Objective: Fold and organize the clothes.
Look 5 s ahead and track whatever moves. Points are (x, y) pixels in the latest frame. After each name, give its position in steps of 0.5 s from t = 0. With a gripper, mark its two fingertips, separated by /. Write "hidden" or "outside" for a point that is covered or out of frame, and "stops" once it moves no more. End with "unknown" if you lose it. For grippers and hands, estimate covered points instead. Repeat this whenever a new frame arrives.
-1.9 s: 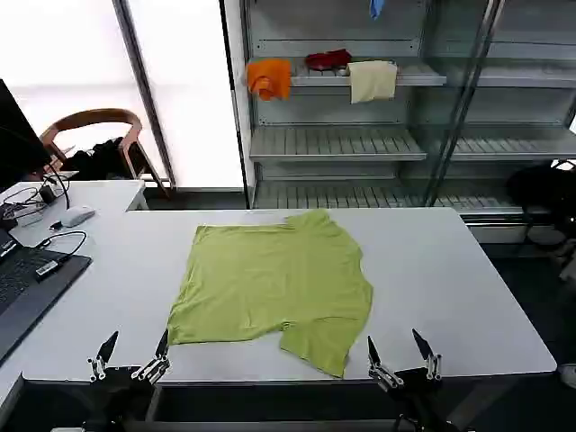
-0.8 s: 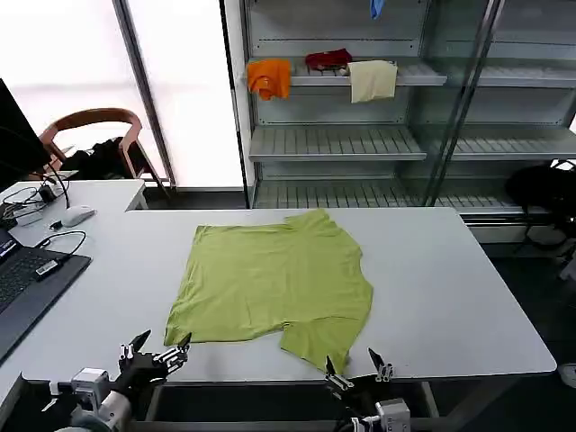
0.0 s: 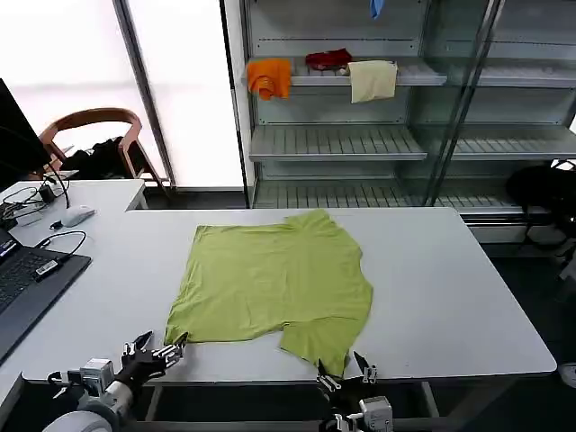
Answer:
green T-shirt: (275, 288) (275, 288) (275, 287) (277, 286) (282, 282) (282, 282) (282, 283) (282, 283) (281, 281) (281, 270) (280, 265)
robot's left gripper: (165, 330)/(180, 330) (172, 333)/(173, 333) (173, 333)/(174, 333) (175, 309)/(175, 309) (175, 280)/(175, 280) (178, 281)/(178, 281) (181, 286)/(182, 286) (183, 286)/(184, 286) (180, 279)/(181, 279) (181, 275)/(181, 275) (181, 271)/(181, 271)
robot's right gripper: (325, 355)/(343, 350) (328, 354)/(338, 351) (335, 341)/(335, 341) (347, 310)/(347, 310) (337, 297)/(353, 293) (325, 340)/(360, 334) (332, 353)/(344, 352) (335, 348)/(335, 348) (344, 317)/(344, 317) (347, 281)/(347, 281) (334, 264)/(334, 264)

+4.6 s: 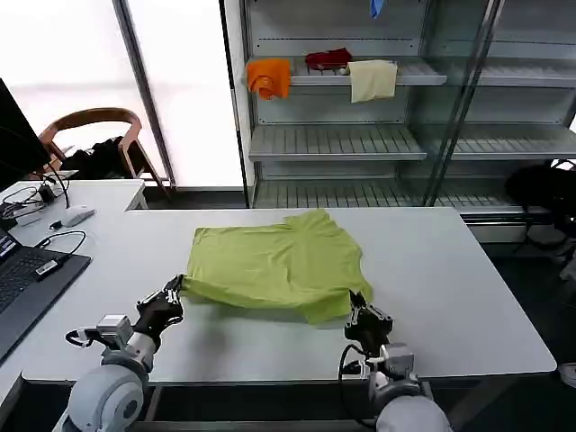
robot's left gripper: (182, 275)/(182, 275) (181, 270)/(181, 270) (175, 270)/(176, 270) (188, 274)/(189, 274) (166, 276)/(198, 277) (169, 286)/(201, 288) (178, 289)/(208, 289) (178, 291)/(204, 291) (185, 294)/(194, 294) (191, 294)/(191, 294) (186, 295)/(186, 295)
robot's right gripper: (343, 277)/(343, 277) (334, 261)/(334, 261) (335, 263)/(335, 263) (345, 264)/(345, 264) (343, 270)/(372, 263) (354, 272)/(384, 265) (346, 286)/(375, 279) (344, 286)/(372, 278) (352, 287)/(361, 284) (360, 282)/(360, 282) (362, 287)/(362, 287)

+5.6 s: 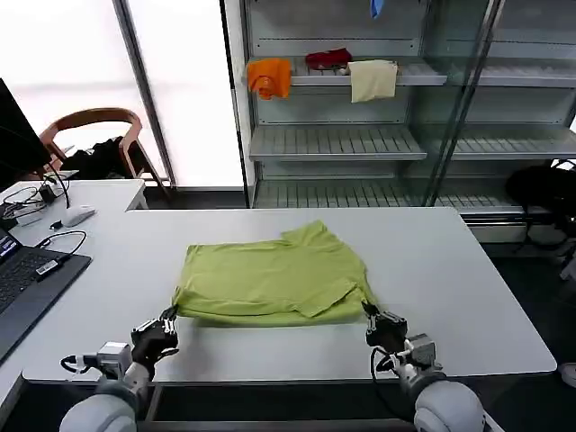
green T-shirt: (276, 280) (273, 295) (270, 309) stops
robot's left gripper: (176, 308)/(176, 308) (163, 340)/(164, 340) (135, 355)/(174, 354) (119, 342)/(161, 339) (131, 283)/(171, 282) (159, 259)/(192, 258) (167, 258)/(196, 258) (166, 268)/(194, 268) (182, 275)/(182, 275) (182, 272)/(182, 272) (174, 264)/(174, 264)
robot's right gripper: (361, 304)/(361, 304) (365, 329)/(365, 329) (352, 355)/(385, 343) (360, 339)/(395, 329) (352, 274)/(385, 266) (323, 236)/(351, 229) (307, 241)/(332, 232) (302, 249)/(325, 239) (314, 252)/(315, 252) (313, 255)/(313, 255) (317, 247)/(317, 247)

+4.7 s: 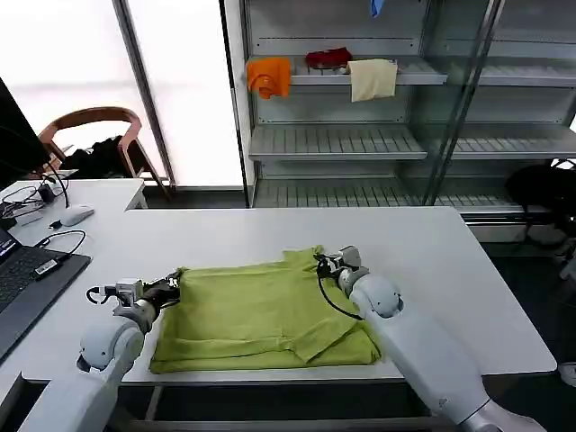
green T-shirt: (268, 315) (267, 311) (268, 312) (269, 323) (271, 331) (273, 333) (274, 333) (274, 333) (274, 333) (269, 333) (244, 330)
robot's left gripper: (180, 269)/(180, 269) (174, 263)/(174, 263) (175, 273)/(175, 273) (167, 293)/(167, 293) (162, 311)/(173, 312) (149, 319)/(183, 326) (130, 304)/(168, 311) (134, 317)/(173, 315) (145, 331)/(180, 323) (174, 331)/(174, 331) (186, 332)/(186, 332)
robot's right gripper: (314, 253)/(314, 253) (321, 244)/(321, 244) (328, 250)/(328, 250) (332, 274)/(332, 274) (336, 293)/(336, 293) (331, 304)/(362, 295) (371, 293)/(407, 290) (375, 274)/(410, 269) (386, 283)/(421, 277) (385, 291)/(421, 283) (384, 289)/(419, 281)

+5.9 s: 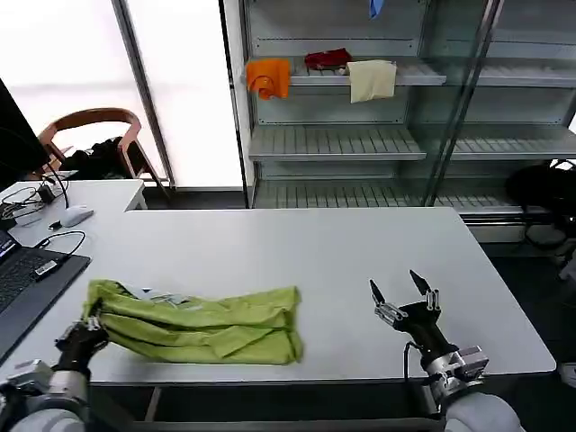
green T-shirt: (199, 326) (184, 324) (178, 323) (184, 325) (185, 327) (185, 327) (186, 327) (187, 327) (189, 326) (191, 326) (167, 320)
robot's left gripper: (92, 298)/(92, 298) (67, 272)/(67, 272) (168, 279)/(168, 279) (200, 296)/(233, 302) (218, 299)/(251, 308) (180, 282)/(218, 287) (111, 307)/(148, 300) (128, 318)/(161, 309) (153, 321)/(153, 321) (158, 315)/(158, 315) (146, 307)/(146, 307)
robot's right gripper: (371, 275)/(406, 266) (372, 271)/(407, 263) (372, 270)/(407, 262) (371, 272)/(406, 264) (370, 271)/(404, 262) (370, 267)/(405, 258) (371, 265)/(405, 256) stops

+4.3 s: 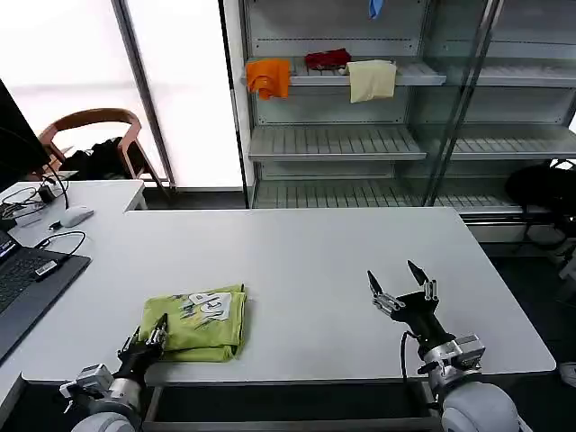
green T-shirt: (190, 326) (193, 326) (129, 311) (129, 306) (139, 301) (188, 296) (205, 297) (214, 299) (216, 300) (217, 298) (237, 294)
robot's left gripper: (158, 317)/(158, 317) (159, 313)/(159, 313) (88, 283)/(88, 283) (83, 253)/(83, 253) (185, 289)/(185, 289) (218, 273)/(249, 285) (234, 252)/(269, 262) (161, 241)/(203, 246) (127, 257)/(173, 259) (125, 261)/(170, 263) (124, 264)/(169, 265)
robot's right gripper: (370, 266)/(404, 257) (370, 264)/(404, 255) (366, 260)/(401, 250) (368, 259)/(403, 250) (366, 262)/(401, 253) (362, 263)/(398, 254) (347, 266)/(381, 256) (285, 282)/(315, 273) (258, 291)/(266, 288) (259, 290)/(259, 290) (280, 277)/(280, 277)

